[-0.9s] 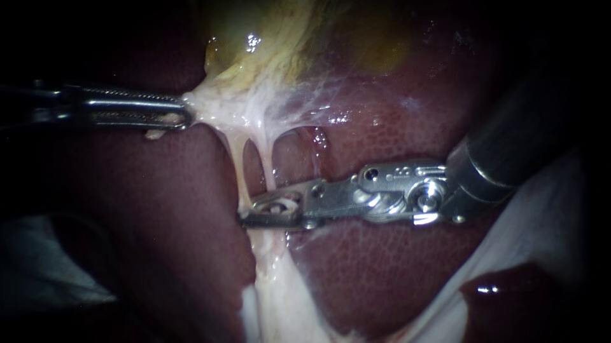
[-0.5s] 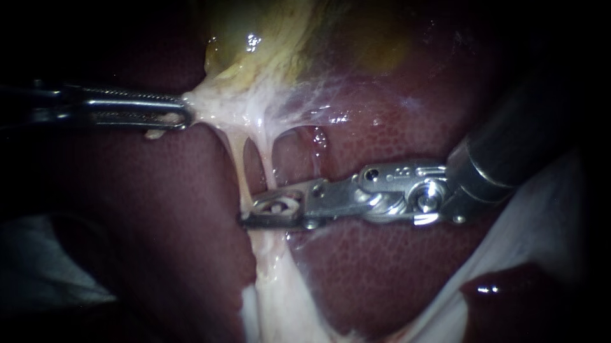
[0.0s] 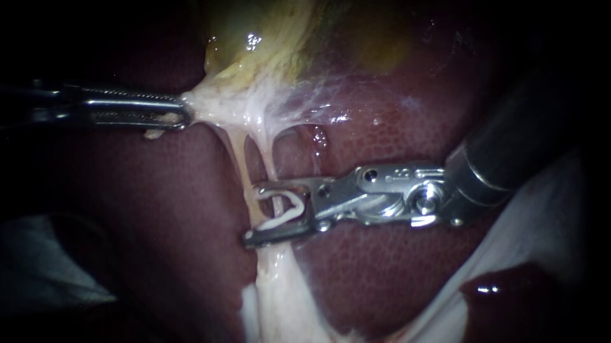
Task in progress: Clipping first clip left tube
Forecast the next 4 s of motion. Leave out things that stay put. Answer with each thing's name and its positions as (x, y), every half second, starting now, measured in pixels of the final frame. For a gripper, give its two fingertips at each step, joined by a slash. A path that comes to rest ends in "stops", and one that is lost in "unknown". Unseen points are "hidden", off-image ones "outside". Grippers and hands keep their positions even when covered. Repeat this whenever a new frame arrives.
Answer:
white surgical clip: (279, 210) (282, 211) (285, 210) (278, 211) (256, 218) (252, 231) (251, 251) (248, 258) (244, 257)
beige tissue tube: (247, 188) (248, 189) (249, 188) (248, 188) (246, 189) (245, 193) (242, 200) stops
right gripper: (244, 242)/(254, 191) (248, 245)/(255, 193) (258, 240)/(262, 195) (249, 246)/(255, 196) (224, 254)/(225, 204) (219, 268)/(217, 217) (219, 291)/(214, 238) (215, 290)/(211, 248) (209, 275)/(208, 256)

